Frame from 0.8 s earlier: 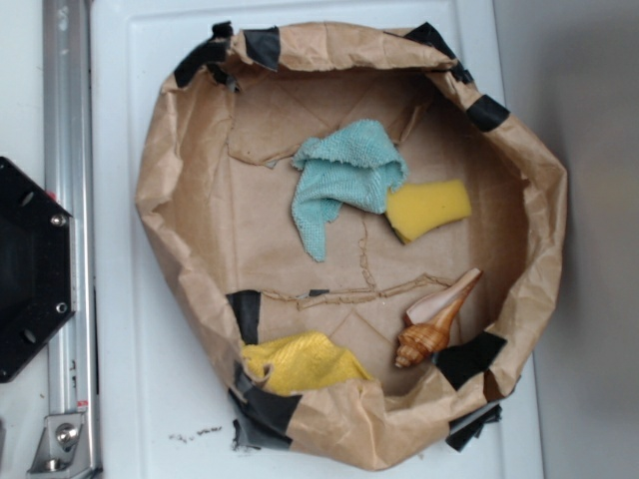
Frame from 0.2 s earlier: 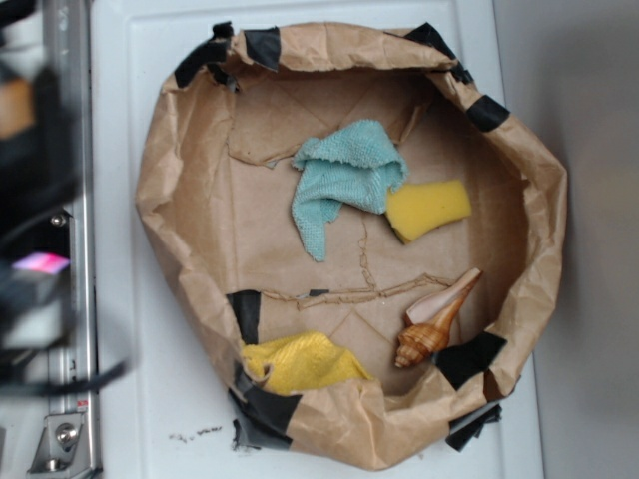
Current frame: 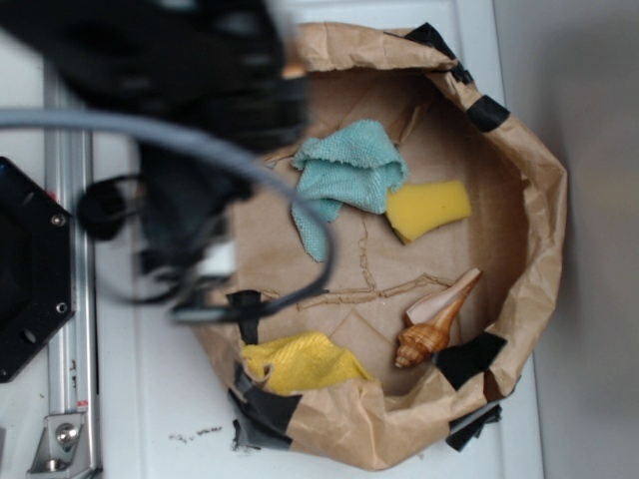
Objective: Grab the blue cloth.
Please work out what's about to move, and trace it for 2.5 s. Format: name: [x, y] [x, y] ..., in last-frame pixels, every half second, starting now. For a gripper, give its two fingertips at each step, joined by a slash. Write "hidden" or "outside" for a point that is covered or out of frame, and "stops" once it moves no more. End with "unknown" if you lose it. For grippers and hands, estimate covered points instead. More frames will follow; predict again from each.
blue cloth: [347, 180] [347, 180] hidden hidden hidden [326, 168]
black robot gripper: [226, 135]/[210, 222] [402, 146]/[389, 228] [359, 150]/[347, 230] [341, 143]/[329, 225] [347, 151]/[336, 213] [342, 151]/[337, 178]

